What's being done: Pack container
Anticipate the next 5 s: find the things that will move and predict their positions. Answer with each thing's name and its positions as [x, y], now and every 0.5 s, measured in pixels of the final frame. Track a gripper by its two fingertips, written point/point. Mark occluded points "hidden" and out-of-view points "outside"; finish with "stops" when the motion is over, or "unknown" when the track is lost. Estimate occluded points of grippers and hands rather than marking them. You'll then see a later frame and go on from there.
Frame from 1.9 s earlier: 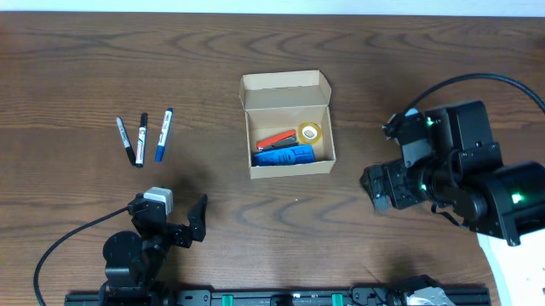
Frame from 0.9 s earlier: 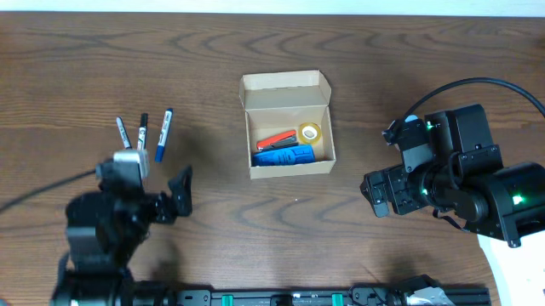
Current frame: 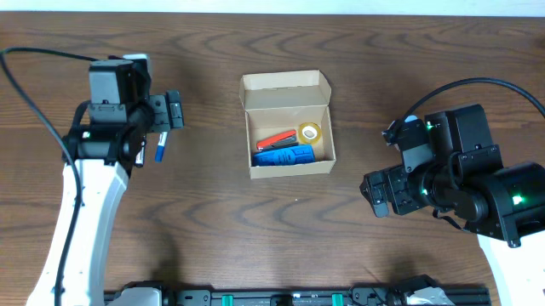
blue-capped white marker: [164, 135] [164, 135] [164, 135] [164, 135] [165, 135] [169, 136] [170, 129] [194, 96] [244, 118] [274, 138] [285, 146]
robot's left gripper: [130, 102]/[175, 100] [144, 115]/[185, 117] [147, 124]/[186, 126] [155, 129]/[184, 130] [160, 134]/[184, 135] [166, 134]/[178, 135] [171, 135]/[173, 135] [186, 91]/[188, 91] [251, 121]/[252, 123] [277, 139]/[277, 141] [289, 144]/[289, 146]

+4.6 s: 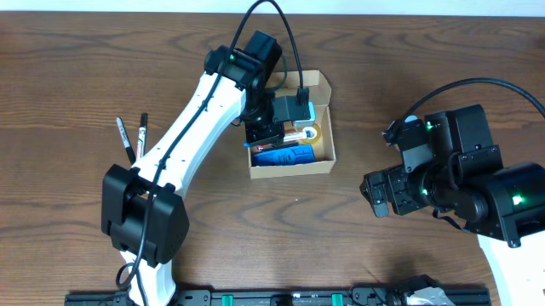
blue-capped white marker: [278, 139] [287, 148] [286, 150] [285, 153] [283, 157] stops
robot's left gripper: [280, 138]/[280, 140] [290, 146]/[290, 148] [288, 150]/[288, 152] [288, 149]/[288, 153] [288, 145]/[289, 157] [298, 112]/[299, 115] [214, 71]/[215, 71] [135, 82]/[136, 82] [148, 113]/[157, 112] [133, 128]/[143, 126] [136, 135]/[152, 133]

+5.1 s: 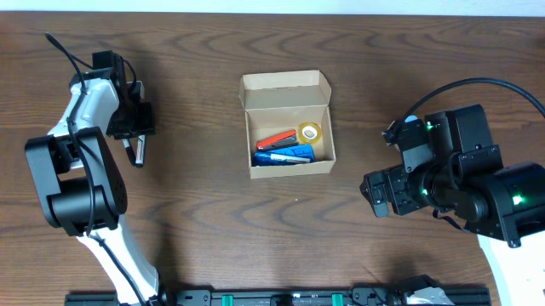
black-capped white marker: [141, 140] [143, 140] [164, 135] [211, 123] [258, 111] [275, 128] [288, 139] [286, 144] [285, 146] [287, 137] [288, 128]
robot's left gripper: [136, 134]/[152, 132] [141, 137]/[148, 136] [146, 138]/[148, 138] [186, 72]/[188, 73] [262, 103]/[263, 105] [283, 130]/[283, 132] [294, 137]/[295, 139] [292, 143]/[292, 145] [291, 144]/[291, 150] [294, 140]/[295, 148] [254, 79]/[260, 86]

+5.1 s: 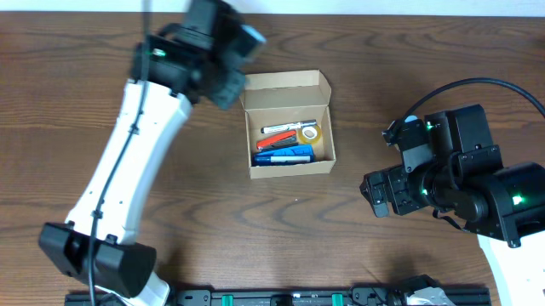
slim grey marker with black cap: hidden hidden [126, 141] [126, 141] [126, 141] [126, 141] [129, 141] [135, 123] hidden [288, 112] [285, 126]
robot's left gripper: [226, 77]/[234, 83] [136, 93]/[142, 93] [123, 136]/[140, 132] [107, 145]/[140, 132] [113, 150]/[140, 139] [124, 148]/[135, 143] [130, 147]/[131, 146] [135, 129]/[136, 129] [206, 78]/[208, 78] [277, 107]/[277, 108] [282, 134]/[283, 135]

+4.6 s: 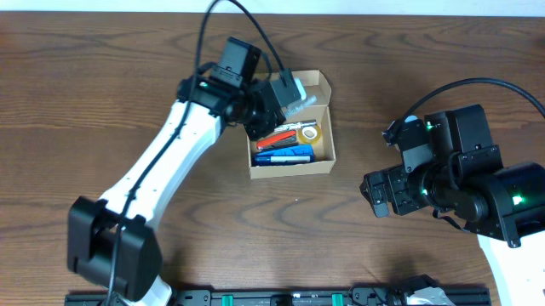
slim grey marker with black cap: [288, 112] [284, 130] [283, 139] stops
robot's left gripper: [282, 116]/[282, 117] [280, 135]/[280, 136] [278, 145]/[278, 146] [277, 136]/[281, 151] [276, 99]/[277, 101] [229, 86]/[230, 86] [210, 81]/[211, 82] [212, 86]/[212, 86] [214, 78]/[214, 78] [223, 60]/[223, 60] [226, 81]/[227, 81]
robot's right gripper: [362, 189]/[409, 173] [362, 189]/[409, 173] [362, 189]/[409, 173] [362, 189]/[409, 173] [362, 189]/[409, 173] [362, 189]/[409, 173] [361, 184]/[408, 168] [360, 144]/[384, 135] [363, 107]/[363, 107] [359, 91]/[359, 91] [335, 102]/[335, 102]

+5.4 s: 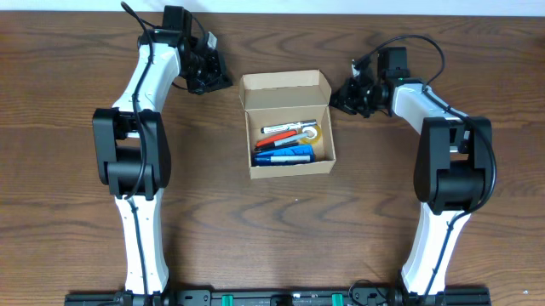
cardboard box with hinged lid: [288, 124] [288, 119] [288, 113] [290, 111] [293, 118] [290, 135] [289, 141] stops
robot's left gripper: [230, 83]/[230, 83] [241, 85]/[242, 84] [248, 76]/[249, 76] [252, 67]/[253, 67] [251, 43]/[251, 43] [247, 81]/[248, 81] [255, 116]/[256, 116] [256, 138]/[256, 139] [256, 150]/[256, 150] [257, 159]/[258, 159] [251, 141]/[251, 142]
robot's right gripper: [328, 101]/[328, 101] [321, 91]/[321, 91] [316, 81]/[316, 81] [322, 74]/[322, 74] [328, 54]/[328, 54] [315, 96]/[315, 96] [323, 129]/[323, 129] [324, 151]/[324, 151] [326, 158]/[326, 158] [326, 158]/[326, 158] [339, 142]/[339, 142]

